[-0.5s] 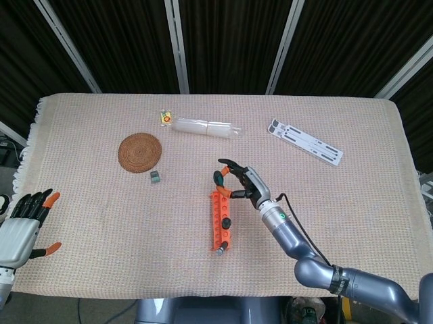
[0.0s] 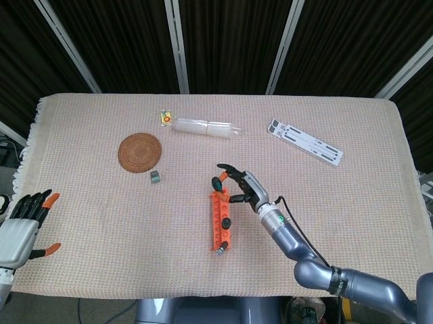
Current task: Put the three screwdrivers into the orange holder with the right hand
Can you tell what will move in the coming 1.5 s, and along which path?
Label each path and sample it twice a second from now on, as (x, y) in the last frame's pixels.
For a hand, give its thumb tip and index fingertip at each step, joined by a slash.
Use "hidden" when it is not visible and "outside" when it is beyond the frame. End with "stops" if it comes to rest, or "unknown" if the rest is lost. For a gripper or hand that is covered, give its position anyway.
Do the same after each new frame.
dark green-handled screwdriver: (218, 186) (217, 188) (215, 192) (212, 196)
right robot hand: (216, 192)/(219, 180) (216, 194)/(218, 182) (224, 191)/(223, 171) (231, 188)/(228, 163)

